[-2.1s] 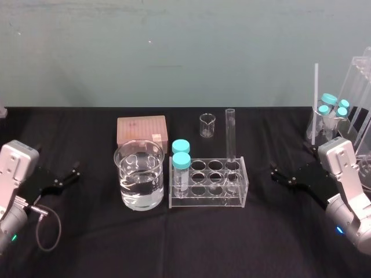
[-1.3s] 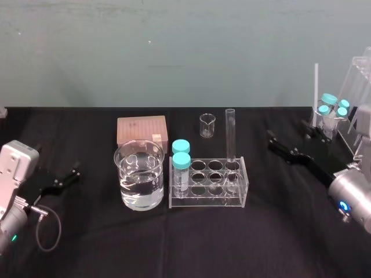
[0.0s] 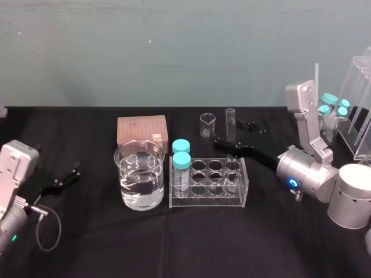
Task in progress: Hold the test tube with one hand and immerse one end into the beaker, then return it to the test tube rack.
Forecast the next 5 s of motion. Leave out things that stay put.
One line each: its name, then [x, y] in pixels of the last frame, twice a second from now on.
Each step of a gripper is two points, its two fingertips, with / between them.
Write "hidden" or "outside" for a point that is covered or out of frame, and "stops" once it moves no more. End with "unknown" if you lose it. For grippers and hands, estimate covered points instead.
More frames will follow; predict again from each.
glass test tube: [231, 147] [231, 147] [231, 147] [230, 147] [229, 145] [231, 143] [234, 142] [238, 134] [250, 98] [261, 82] [266, 81]
robot's right gripper: [209, 133]/[235, 122] [208, 136]/[234, 124] [213, 132]/[229, 125] [219, 131]/[225, 128] [218, 127]/[224, 124] [219, 130]/[225, 126] [225, 127]/[231, 124] [226, 120]/[232, 117] [237, 79]/[244, 76] [257, 57]/[264, 54] [258, 59]/[265, 56]

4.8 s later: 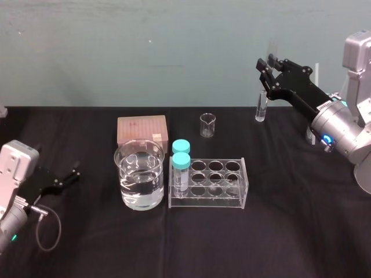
glass test tube: [267, 81] [265, 82] [264, 84] [264, 87] [263, 88] [240, 73] [173, 71] [139, 92] [141, 113] [141, 129] [143, 140]
robot's right gripper: [258, 60]/[265, 57] [257, 61]/[264, 58] [255, 65]/[262, 62] [255, 67]/[262, 64] [255, 68]/[262, 65] [237, 53]/[244, 50] [154, 51]/[160, 46] [124, 73]/[129, 67] [127, 93]/[132, 88] [126, 109]/[131, 104] [130, 122]/[135, 117]

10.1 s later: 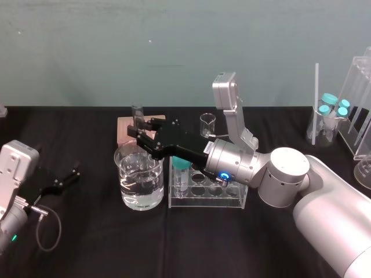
glass test tube: [141, 145] [141, 145] [141, 141] [147, 116] [172, 72] [221, 89] [239, 111] [242, 124] [241, 130] [240, 134] [239, 139]
robot's right gripper: [127, 127]/[132, 122] [127, 128]/[132, 122] [127, 127]/[131, 122] [128, 94]/[133, 88] [161, 51]/[167, 45] [219, 64]/[226, 59] [232, 95]/[238, 91] [233, 105]/[240, 102] [232, 112]/[238, 109] [231, 116]/[237, 113] [231, 118]/[237, 115]

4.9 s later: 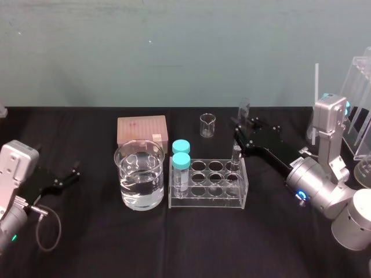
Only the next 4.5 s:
glass test tube: [239, 138] [238, 142] [236, 146] [234, 149] [232, 150] [230, 150] stops
robot's right gripper: [231, 118]/[237, 115] [230, 122]/[236, 119] [228, 128]/[234, 125] [226, 129]/[232, 126] [224, 135]/[230, 132] [224, 135]/[230, 132] [218, 138]/[235, 129] [230, 117]/[259, 103] [271, 137]/[303, 128] [271, 144]/[302, 136]

